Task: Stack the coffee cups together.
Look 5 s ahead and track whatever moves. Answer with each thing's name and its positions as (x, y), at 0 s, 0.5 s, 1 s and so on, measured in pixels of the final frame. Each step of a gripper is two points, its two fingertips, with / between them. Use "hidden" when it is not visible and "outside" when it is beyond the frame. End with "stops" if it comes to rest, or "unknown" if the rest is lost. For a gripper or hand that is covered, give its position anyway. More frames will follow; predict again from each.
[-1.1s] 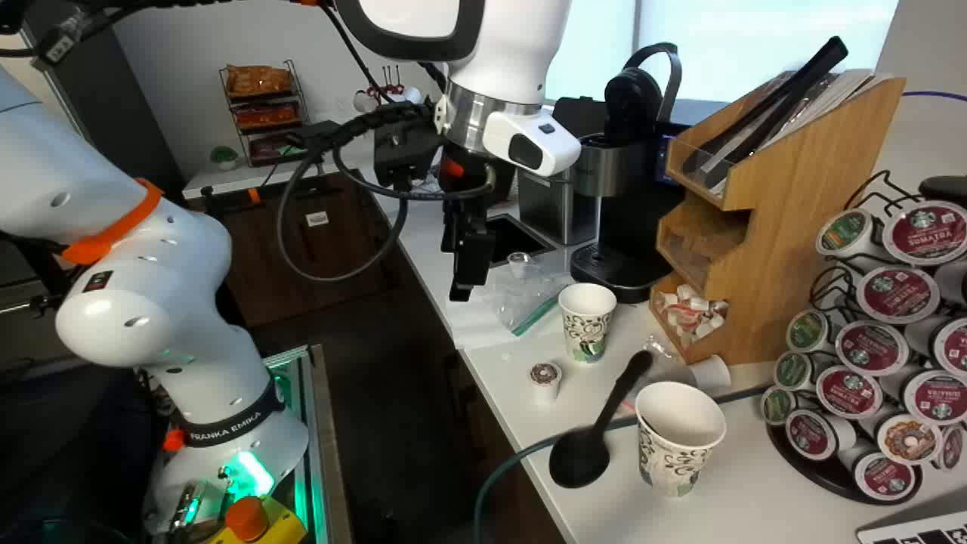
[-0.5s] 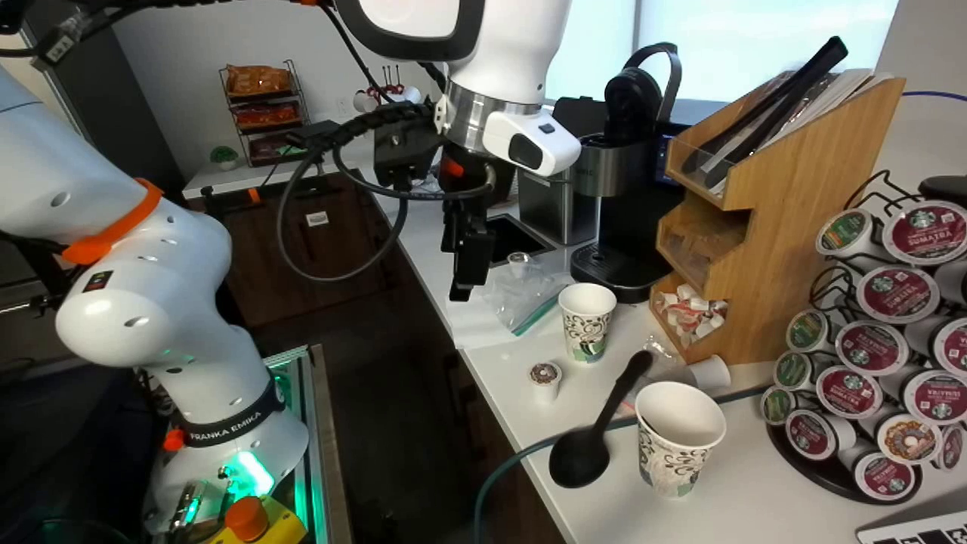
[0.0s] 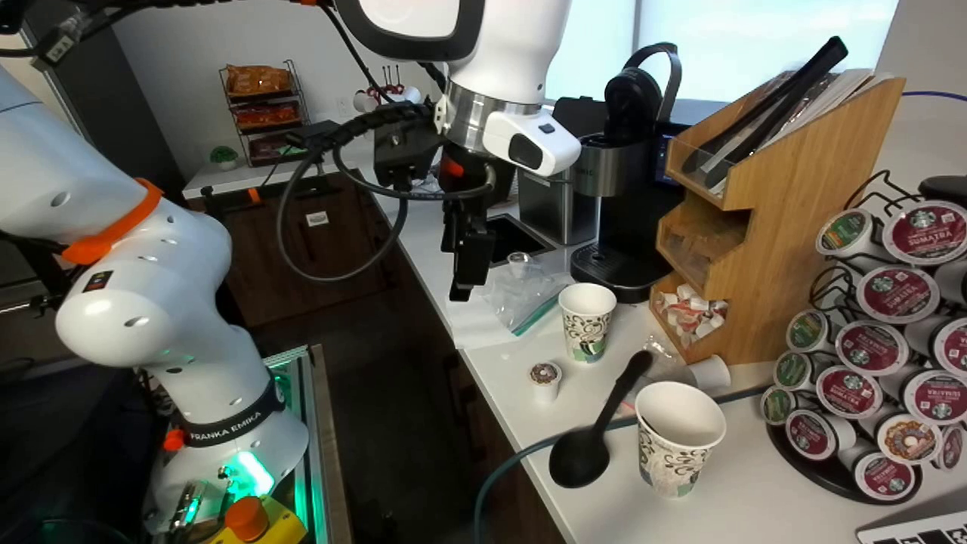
patterned paper coffee cup: (586, 322) (586, 322) (586, 322) (586, 322) (586, 322) (586, 322) (588, 323) (592, 317) (591, 303) (597, 295) (648, 319)
gripper: (458, 301)/(448, 256) (458, 301)/(448, 256) (497, 310)/(492, 267) (544, 337)/(549, 296) (565, 335)/(571, 294) (595, 334)/(601, 300) (590, 339)/(594, 319) (592, 326)/(593, 325) (579, 302)/(579, 301) (588, 279)/(587, 277) (627, 311)/(628, 309)

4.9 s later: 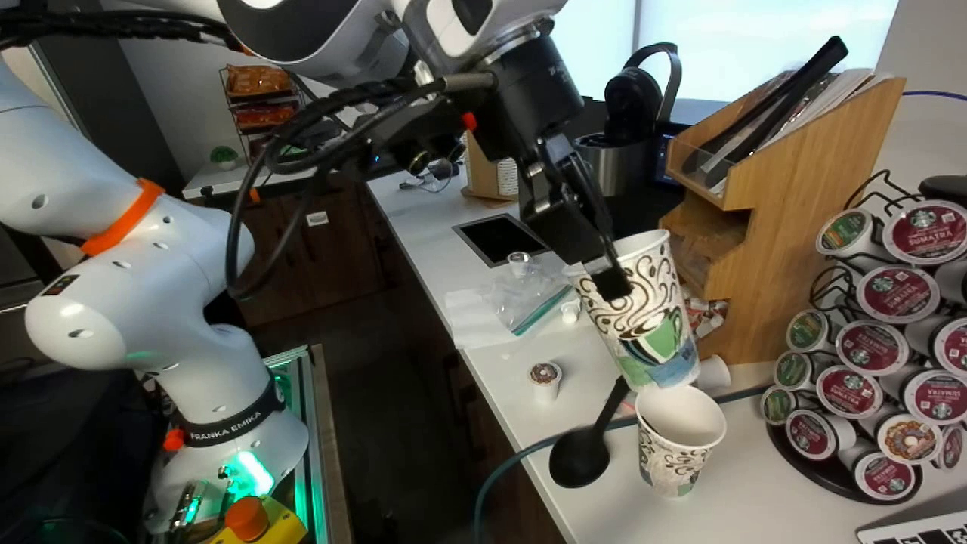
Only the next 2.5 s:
patterned paper coffee cup: (641, 311) (668, 341) (718, 311) (701, 317) (681, 342) (688, 371)
gripper: (619, 295)/(619, 293) (644, 350)/(645, 347) (692, 329)/(693, 326) (671, 336)/(673, 333) (650, 361)/(653, 359) (654, 385)/(656, 383)

